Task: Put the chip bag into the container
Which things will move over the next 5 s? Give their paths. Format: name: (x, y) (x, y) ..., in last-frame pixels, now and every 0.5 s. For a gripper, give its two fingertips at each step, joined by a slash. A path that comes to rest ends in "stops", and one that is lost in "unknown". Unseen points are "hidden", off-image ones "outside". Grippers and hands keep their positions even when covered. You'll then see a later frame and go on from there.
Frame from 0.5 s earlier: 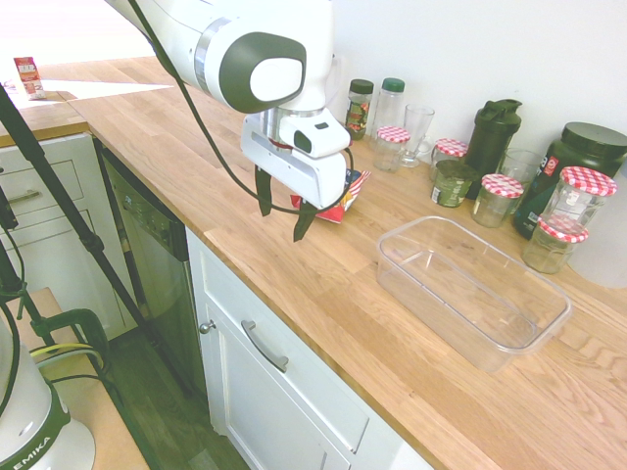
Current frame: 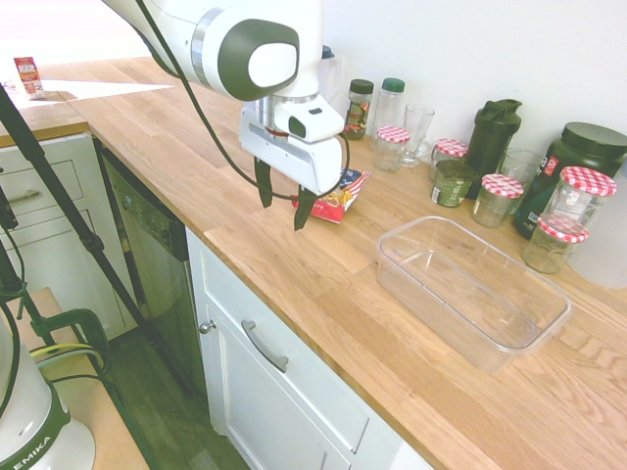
colorful chip bag: (330, 195) (330, 195) (330, 195) (330, 195) (331, 194) (331, 194) (332, 193) (362, 202) (396, 212) (430, 223) (452, 250)
gripper: (300, 225)/(271, 204) (321, 194)/(290, 179) (337, 189)/(308, 175) (344, 189)/(315, 176) (348, 185)/(325, 174) (342, 179)/(331, 175) (339, 179)/(339, 179) (352, 150)/(352, 150) (391, 151)/(391, 151) (437, 205)/(437, 205) (465, 239)/(465, 239)

